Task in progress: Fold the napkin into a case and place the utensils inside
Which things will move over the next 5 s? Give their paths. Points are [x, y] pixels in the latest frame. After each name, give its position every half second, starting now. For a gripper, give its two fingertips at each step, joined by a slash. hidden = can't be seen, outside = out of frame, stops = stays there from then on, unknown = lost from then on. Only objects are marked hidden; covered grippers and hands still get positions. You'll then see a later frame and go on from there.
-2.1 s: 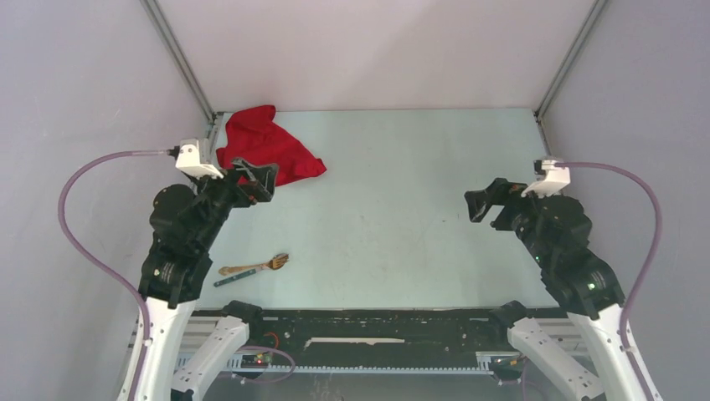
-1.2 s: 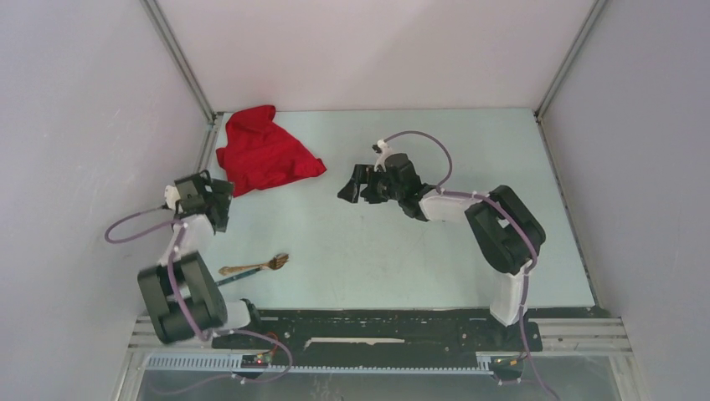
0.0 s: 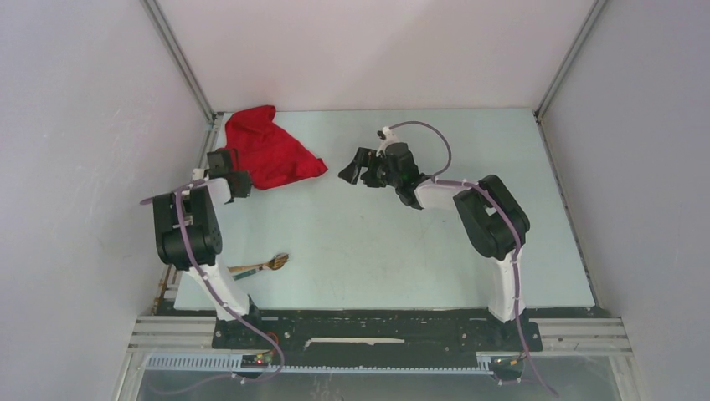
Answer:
red cloth napkin: [265, 152] [273, 164] [298, 188] [322, 186] [332, 181] [331, 181] [331, 183] [338, 195] [361, 223] [391, 209] [383, 189]
robot's left gripper: [250, 183]/[250, 183] [270, 158]/[270, 158] [307, 116]/[307, 116] [313, 108]/[313, 108] [319, 111]/[319, 111] [320, 111]/[320, 111] [315, 110]/[315, 110] [250, 145]/[250, 145] [289, 136]/[289, 136] [320, 140]/[320, 140] [296, 153]/[314, 137]
robot's right gripper: [341, 175]/[360, 177] [338, 197]/[359, 193] [332, 220]/[357, 210] [323, 226]/[349, 214] [335, 215]/[354, 208] [335, 226]/[353, 220] [349, 214]/[349, 214] [438, 188]/[438, 188] [477, 138]/[477, 138] [437, 135]/[438, 135] [455, 156]/[478, 156]

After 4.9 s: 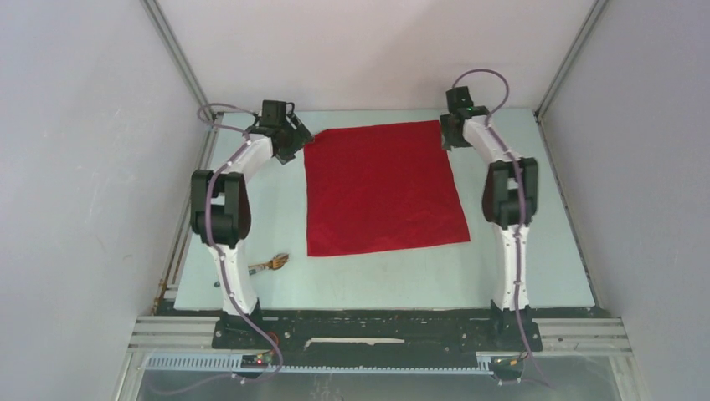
red cloth napkin: [383, 189] [383, 189] [383, 189] [383, 189] [383, 189] [383, 189] [383, 190] [384, 193] [392, 199] [400, 203] [402, 204]
robot's left gripper: [296, 155]/[312, 140] [324, 201]/[344, 188] [320, 228]/[341, 225] [310, 241]/[331, 239] [310, 243]/[332, 242] [310, 243]/[332, 242] [310, 244]/[333, 243] [305, 271]/[329, 255] [307, 262]/[324, 246] [318, 260]/[330, 250] [326, 267]/[338, 258]
robot's right gripper: [453, 148]/[474, 146] [433, 195]/[454, 201] [459, 224]/[480, 242] [461, 236]/[475, 250] [461, 232]/[473, 244] [462, 233]/[472, 243] [465, 236]/[465, 236] [462, 237]/[462, 237] [472, 253]/[472, 253] [486, 252]/[486, 252] [486, 253]/[486, 253]

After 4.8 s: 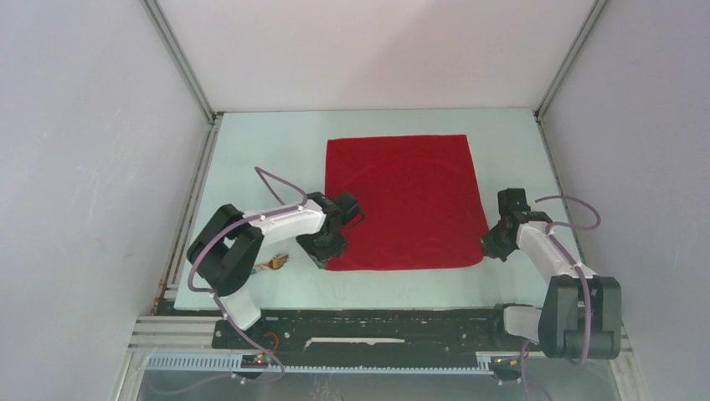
red cloth napkin: [402, 204] [403, 204] [402, 201] [402, 203] [405, 221] [408, 222] [408, 201] [408, 204] [408, 214] stops
robot's left gripper: [323, 267]/[336, 256] [330, 265]/[337, 259] [332, 259]/[332, 259] [344, 191]/[344, 191] [311, 153]/[311, 153] [318, 131]/[318, 131] [343, 143]/[343, 143] [339, 164]/[339, 164] [344, 217]/[344, 217] [337, 234]/[337, 234] [340, 240]/[340, 240]
robot's right gripper: [486, 254]/[486, 254] [487, 252]/[487, 252] [487, 249]/[487, 249] [486, 204]/[486, 204] [540, 198]/[540, 198] [507, 140]/[507, 140] [478, 137]/[478, 137] [472, 160]/[472, 160] [481, 225]/[481, 225] [486, 232]/[486, 232] [486, 238]/[486, 238]

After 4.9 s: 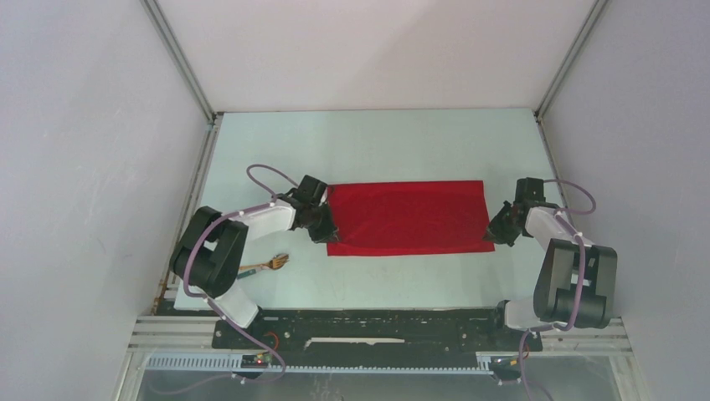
robot's left gripper: [340, 240]/[340, 240] [342, 236]/[342, 236] [341, 246]/[341, 246] [338, 250]/[341, 249] [335, 250]/[338, 249] [319, 249]/[333, 244] [337, 246]/[352, 240] [333, 249]/[348, 244] [333, 249]/[349, 243] [333, 247]/[350, 241] [331, 245]/[355, 237]
robot's right gripper: [485, 238]/[485, 238] [488, 239]/[488, 239] [488, 241]/[488, 241] [487, 243]/[487, 243] [487, 244]/[487, 244] [482, 232]/[498, 246] [469, 226]/[488, 242] [468, 228]/[490, 243] [479, 224]/[499, 242] [466, 221]/[489, 236] [463, 223]/[486, 239]

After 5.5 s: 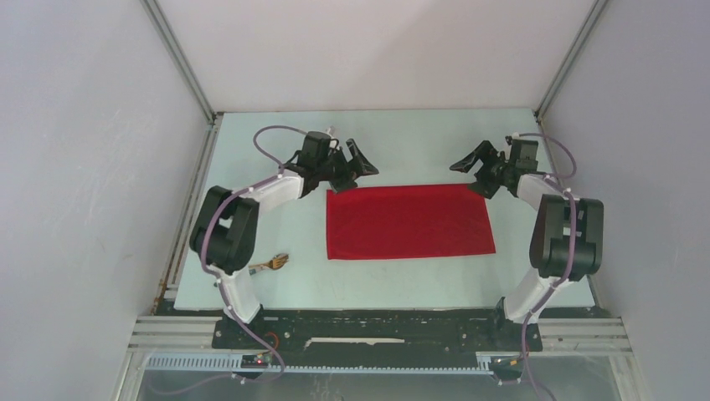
red cloth napkin: [408, 222] [408, 222] [408, 222] [408, 222] [408, 222] [408, 222] [408, 222] [408, 222] [419, 223] [458, 224] [441, 224]
robot's left gripper: [358, 184]/[377, 171] [351, 188]/[368, 173] [339, 190]/[355, 174] [332, 189]/[349, 172] [341, 183]/[362, 179] [329, 214]/[353, 214] stops
robot's right gripper: [453, 168]/[468, 185] [459, 166]/[468, 185] [467, 166]/[474, 186] [476, 161]/[489, 179] [475, 192]/[499, 205] [477, 213]/[495, 220] [473, 219]/[494, 225] [479, 224]/[483, 225] [494, 225]/[494, 225] [538, 221]/[538, 221] [487, 217]/[487, 217]

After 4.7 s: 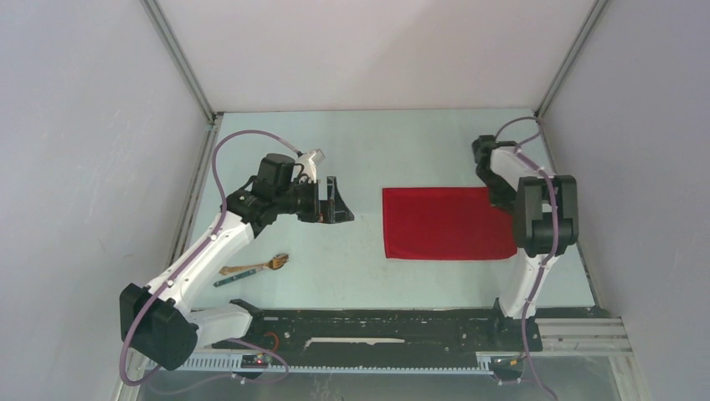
red cloth napkin: [450, 224] [433, 224] [427, 224] stops
robot's right gripper: [517, 214]/[517, 214] [455, 219]/[455, 219] [421, 224]/[421, 224] [408, 226]/[408, 226] [402, 226]/[402, 226] [400, 227]/[400, 227] [395, 229]/[403, 226] [410, 196]/[429, 201] [413, 211]/[430, 218] [408, 217]/[423, 223] [389, 234]/[404, 238]

